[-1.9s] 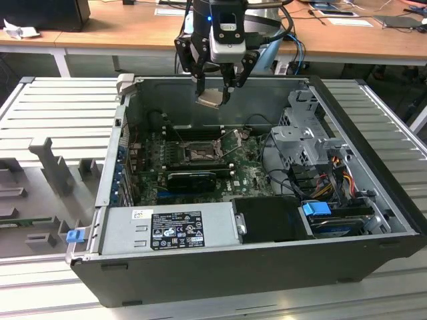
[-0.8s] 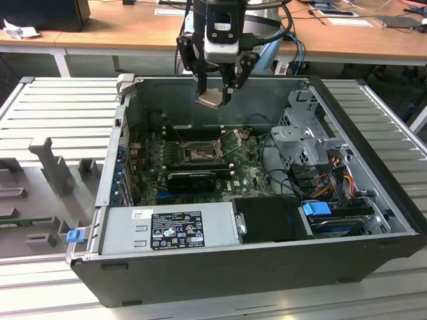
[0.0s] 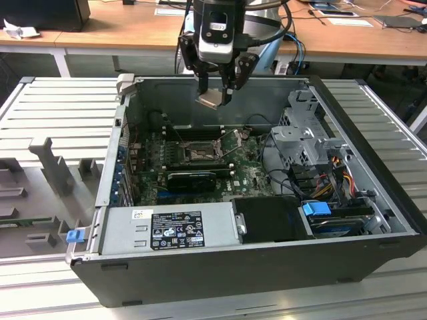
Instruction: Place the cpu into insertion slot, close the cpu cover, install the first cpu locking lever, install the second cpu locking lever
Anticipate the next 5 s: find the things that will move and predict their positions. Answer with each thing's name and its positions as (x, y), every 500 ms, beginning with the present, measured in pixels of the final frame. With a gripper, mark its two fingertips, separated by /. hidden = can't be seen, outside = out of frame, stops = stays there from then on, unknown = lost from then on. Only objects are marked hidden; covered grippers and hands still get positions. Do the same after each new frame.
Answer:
gripper: (224, 104)/(205, 95) (224, 104)/(206, 95) (224, 105)/(206, 95) (224, 105)/(207, 95) (224, 105)/(207, 95) (224, 106)/(209, 95) (224, 107)/(210, 95) (223, 110)/(210, 97) (223, 111)/(210, 99) stops

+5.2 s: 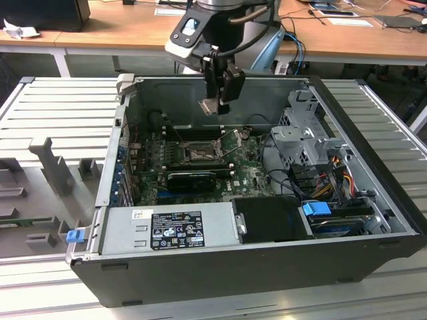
silver square CPU: (213, 105) (214, 107) (214, 109) (214, 111) (214, 113) (214, 115) (213, 117) (213, 119) (213, 120) (212, 122) (212, 125)
gripper: (222, 114)/(213, 101) (221, 115)/(214, 102) (220, 117)/(215, 103) (220, 119)/(215, 105) (219, 122)/(215, 108) (219, 124)/(215, 110) (219, 125)/(215, 111) (218, 127)/(215, 113) (218, 129)/(214, 115) (217, 131)/(214, 117) (217, 132)/(214, 118)

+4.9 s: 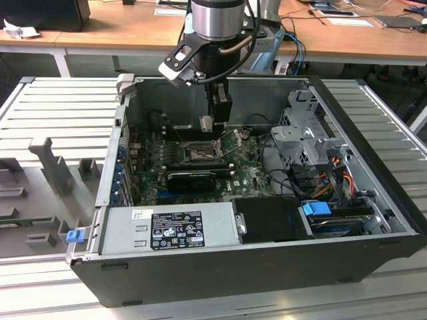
silver square CPU: (212, 124) (212, 128) (211, 132) (211, 136) (208, 142) (207, 145) (206, 145) (204, 146) (202, 147) stops
gripper: (217, 132)/(214, 118) (217, 136)/(213, 122) (216, 140)/(213, 126) (215, 145)/(213, 131) (213, 150)/(210, 136) (211, 153)/(209, 139) (210, 153)/(208, 139) (206, 153)/(204, 140) (205, 154)/(203, 141) stops

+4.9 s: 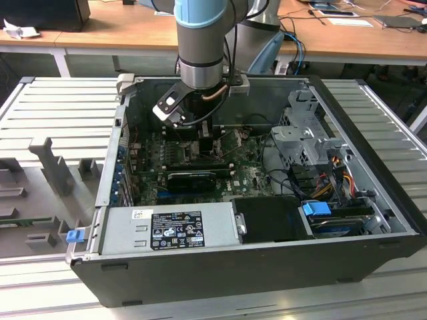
gripper: (204, 157)/(203, 143) (204, 158)/(202, 145) (204, 159)/(202, 146) (204, 159)/(202, 146) (204, 160)/(202, 145) (204, 161)/(202, 144) (204, 159)/(202, 142) (204, 157)/(202, 142) (204, 153)/(203, 147) (203, 149)/(203, 148) (203, 148)/(203, 148)

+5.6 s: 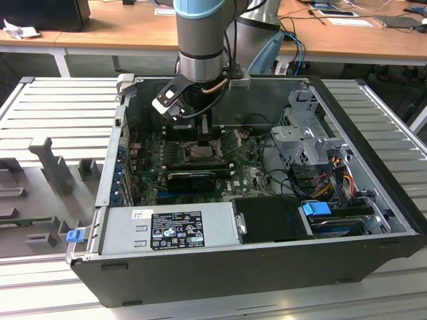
gripper: (203, 146)/(203, 146) (204, 146)/(204, 146) (207, 146)/(207, 146) (207, 145)/(207, 145) (209, 142)/(209, 142) (211, 140)/(211, 140) (211, 137)/(211, 137) (212, 133)/(212, 132) (215, 129)/(215, 129) (225, 129)/(224, 129) (230, 129)/(230, 129)

